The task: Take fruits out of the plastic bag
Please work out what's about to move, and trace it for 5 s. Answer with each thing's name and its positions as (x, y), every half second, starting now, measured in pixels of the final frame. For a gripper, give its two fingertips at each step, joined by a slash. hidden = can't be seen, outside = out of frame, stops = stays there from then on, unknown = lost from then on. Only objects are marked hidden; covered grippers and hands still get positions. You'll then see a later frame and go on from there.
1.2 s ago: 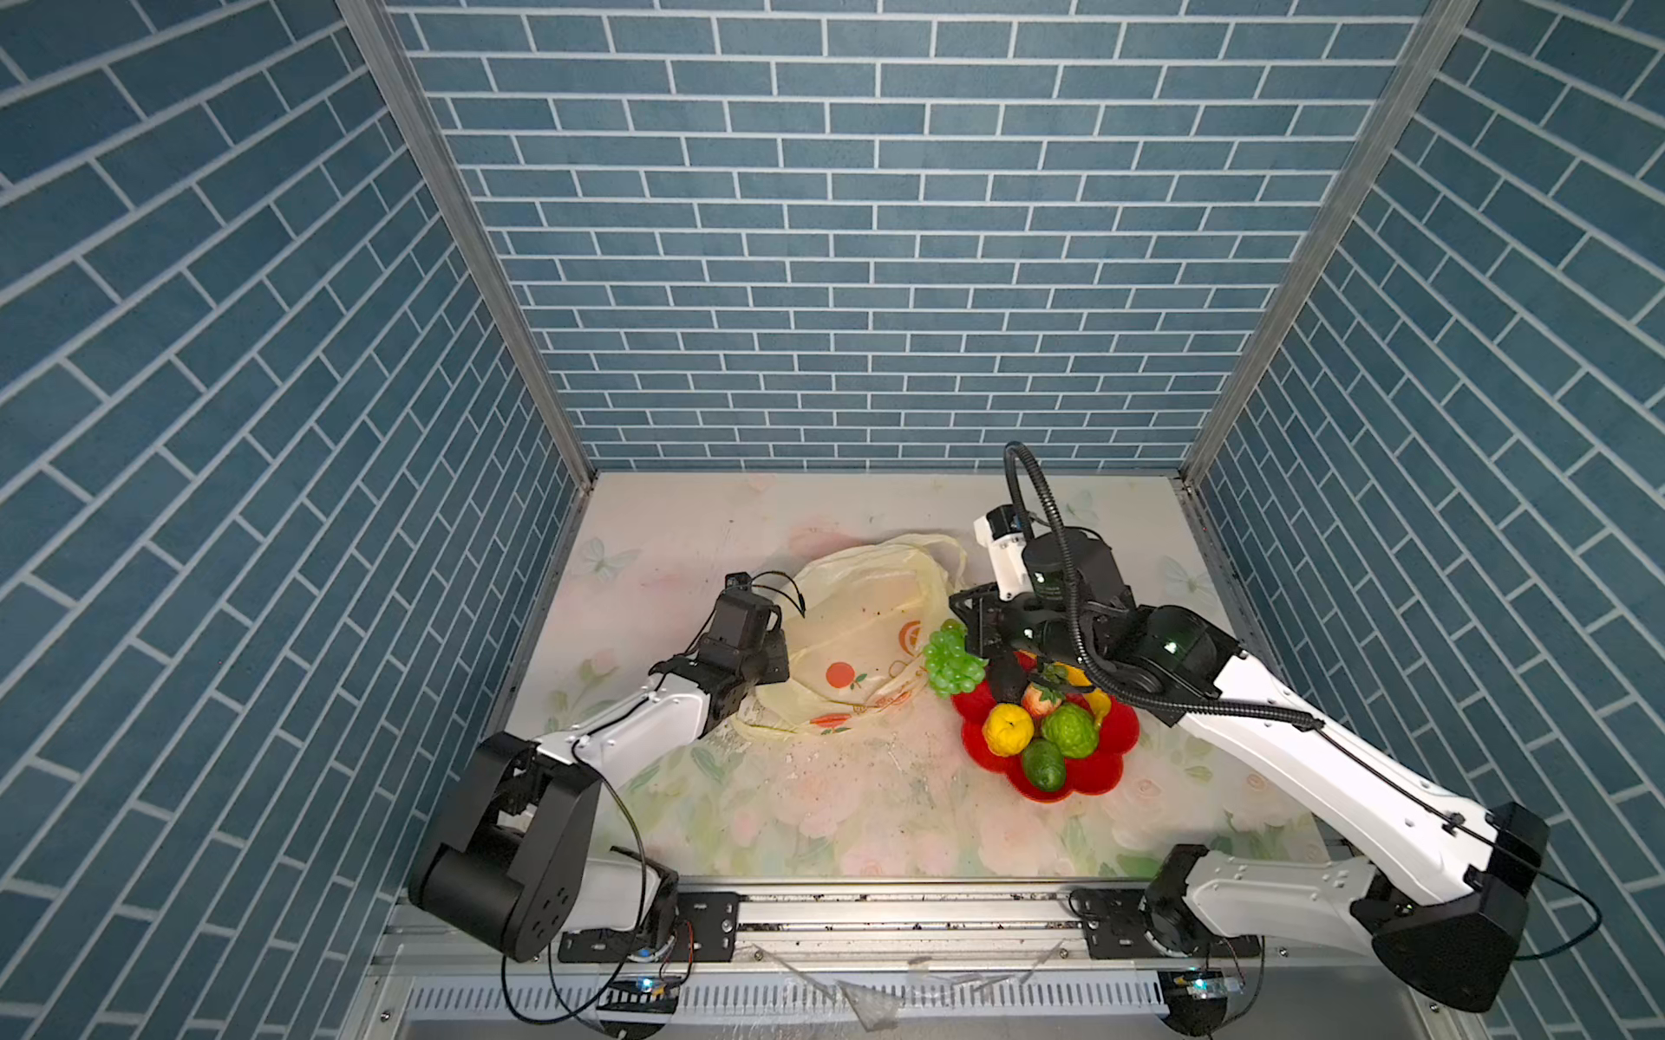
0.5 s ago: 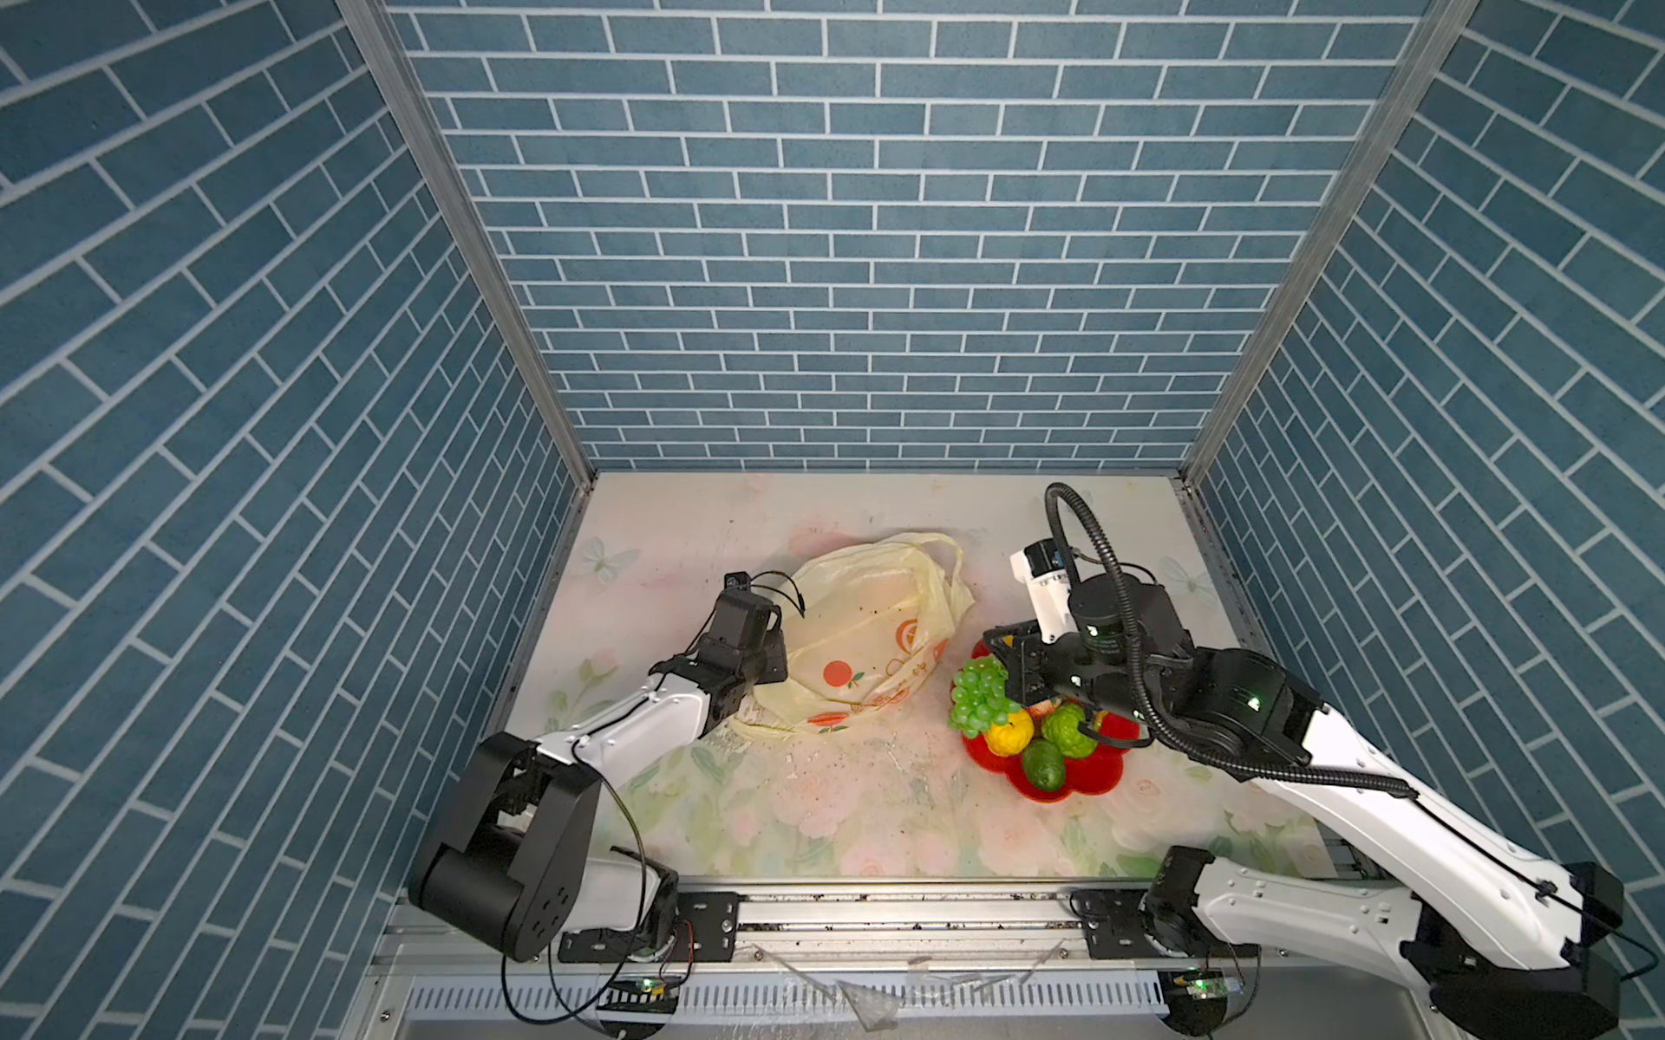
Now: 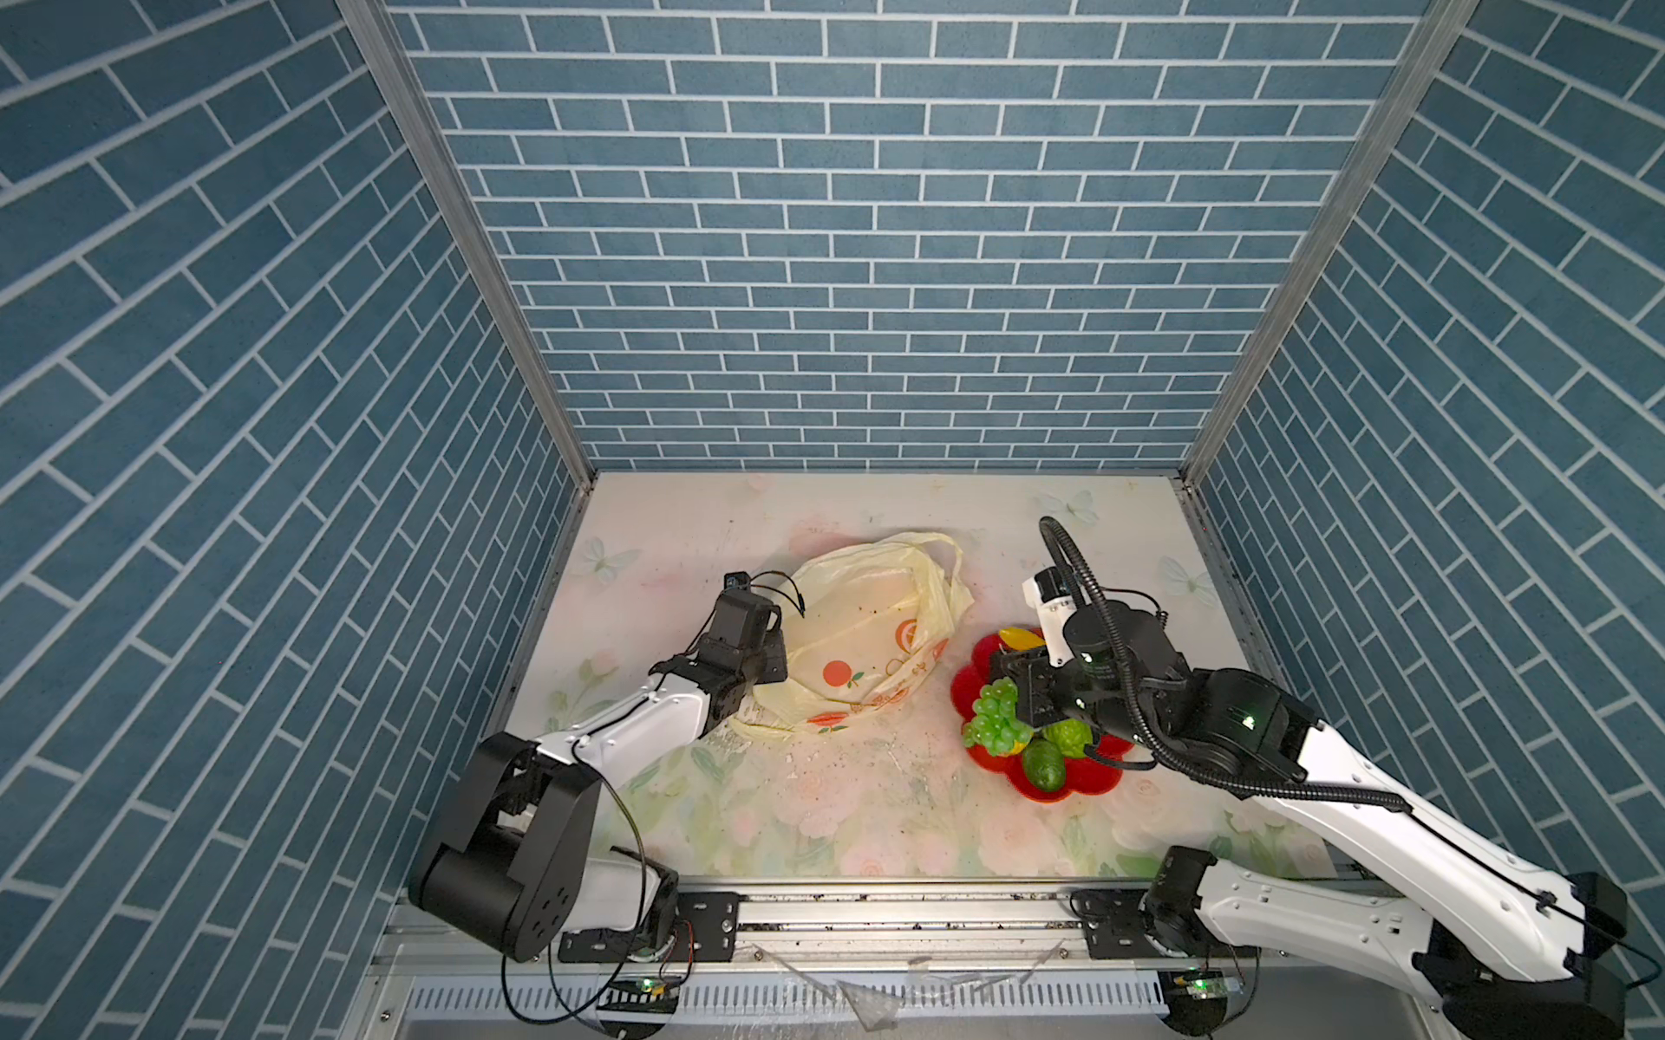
pale yellow plastic bag: (856, 632) (856, 632) (856, 632) (856, 632) (856, 632) (856, 632) (856, 632) (858, 628) (872, 603) (898, 558) (915, 532)
robot's left gripper: (763, 646)/(764, 646) (763, 646)/(764, 646) (763, 645)/(763, 645) (761, 644)/(762, 644) (761, 644)/(762, 644) (761, 644)/(762, 644) (760, 644)/(761, 644) (760, 644)/(762, 644) (778, 603)/(779, 603) (821, 535)/(822, 535) (816, 503)/(860, 511)
robot's right gripper: (1003, 662)/(1004, 661) (1001, 660)/(1002, 659) (973, 653)/(974, 653) (969, 638)/(970, 638) (965, 630)/(965, 630) (989, 637)/(990, 637) (1011, 648)/(1012, 648) (1003, 648)/(1029, 650) (1013, 632)/(1058, 638) (1075, 644)/(1131, 661) (1107, 681)/(1158, 717)

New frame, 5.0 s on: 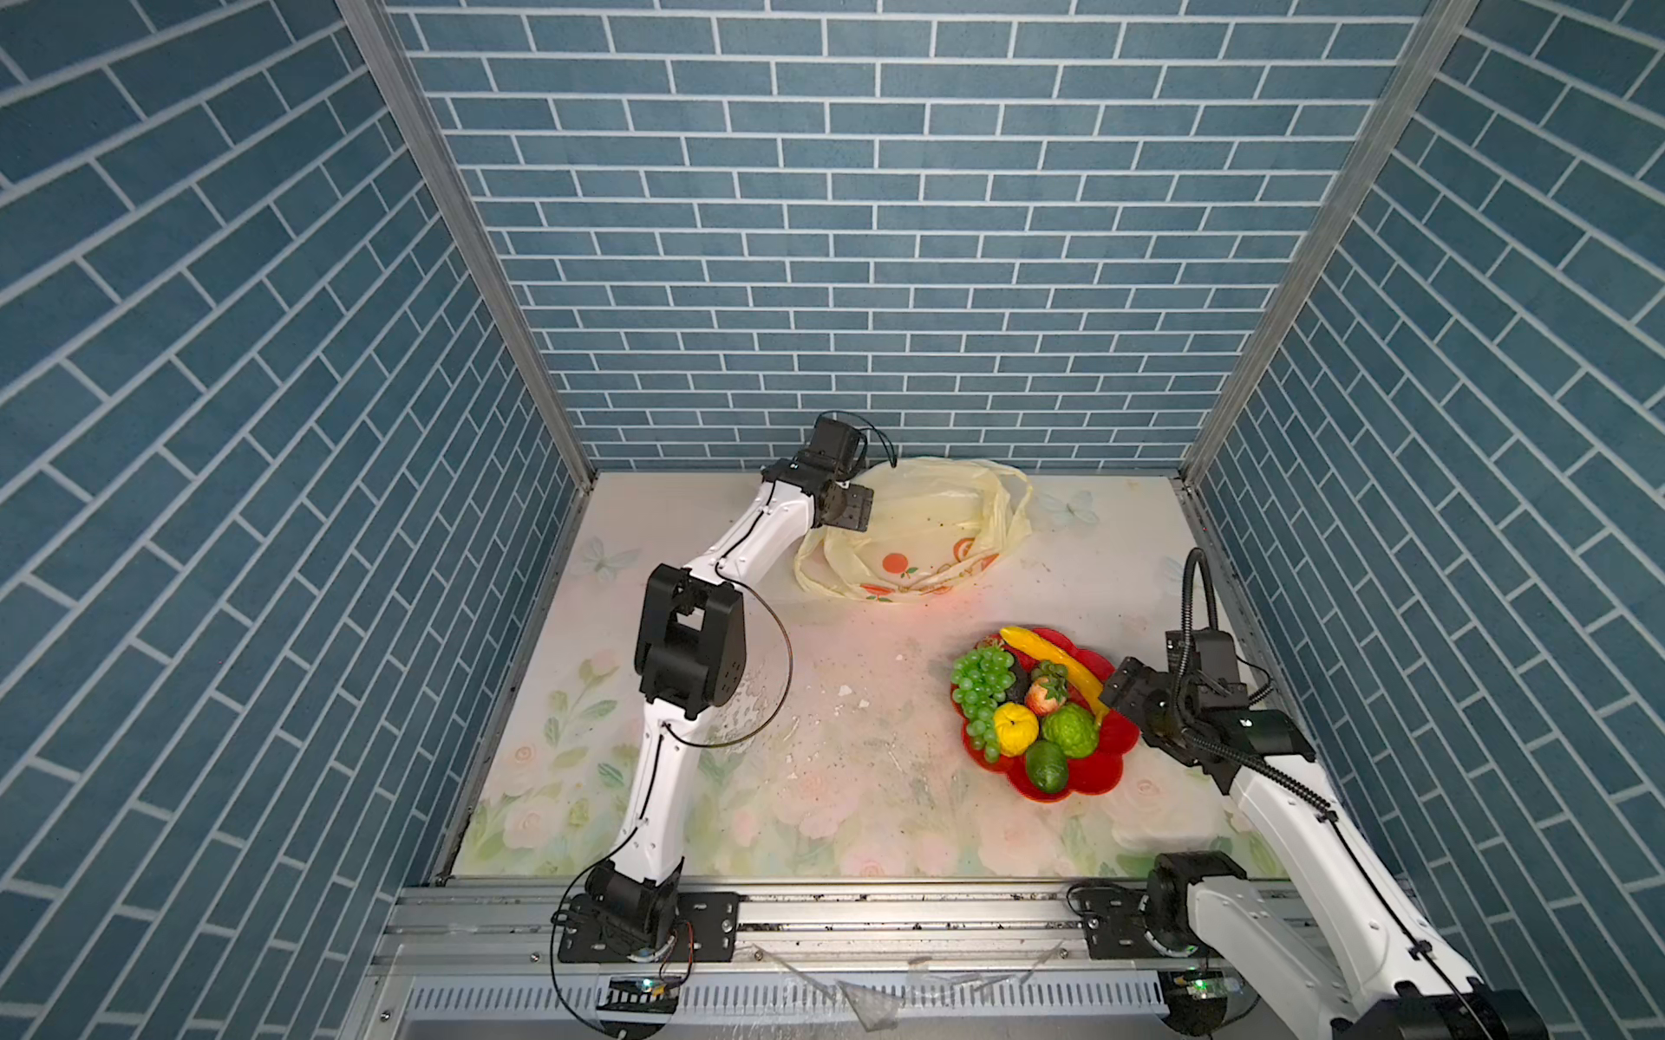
green grape bunch: (981, 692) (977, 692) (967, 690) (944, 684) (920, 678) (891, 673) (877, 673) stops
red flower-shaped bowl: (1046, 715) (1042, 713) (1030, 708) (1001, 700) (977, 692) (949, 681) stops
yellow banana: (1061, 663) (1056, 661) (1043, 655) (1013, 645) (983, 635) (949, 627) stops
round yellow fruit: (1015, 728) (1011, 727) (1000, 724) (976, 718) (957, 710) (930, 701) (916, 699) stops
dark green avocado: (1043, 764) (1042, 763) (1034, 760) (1010, 751) (991, 741) (967, 730) (952, 725) stops
bumpy light green fruit: (1069, 731) (1067, 728) (1056, 723) (1030, 715) (1008, 704) (980, 691) (965, 686) stops
red strawberry: (1046, 692) (1042, 688) (1031, 682) (1006, 677) (982, 668) (951, 657) (937, 655) stops
dark purple fruit: (1017, 684) (1013, 681) (1002, 677) (978, 672) (953, 667) (923, 660) (908, 658) stops
robot's left gripper: (815, 502)/(860, 510) (766, 553)/(829, 550) (735, 614)/(799, 605) (726, 628)/(790, 619) (722, 636)/(786, 629) (718, 640)/(783, 634) (717, 642)/(783, 636) (689, 636)/(757, 629) (614, 639)/(684, 627) (613, 626)/(681, 618) (647, 619)/(710, 617)
robot's right gripper: (1108, 682)/(1159, 719) (1104, 678)/(1142, 722) (1085, 672)/(1116, 709) (1040, 679)/(1072, 711) (1006, 667)/(1037, 695) (972, 650)/(1004, 675) (968, 648)/(1005, 675) (1016, 628)/(1064, 649) (1129, 637)/(1198, 656) (1125, 616)/(1192, 630) (1108, 622)/(1170, 631)

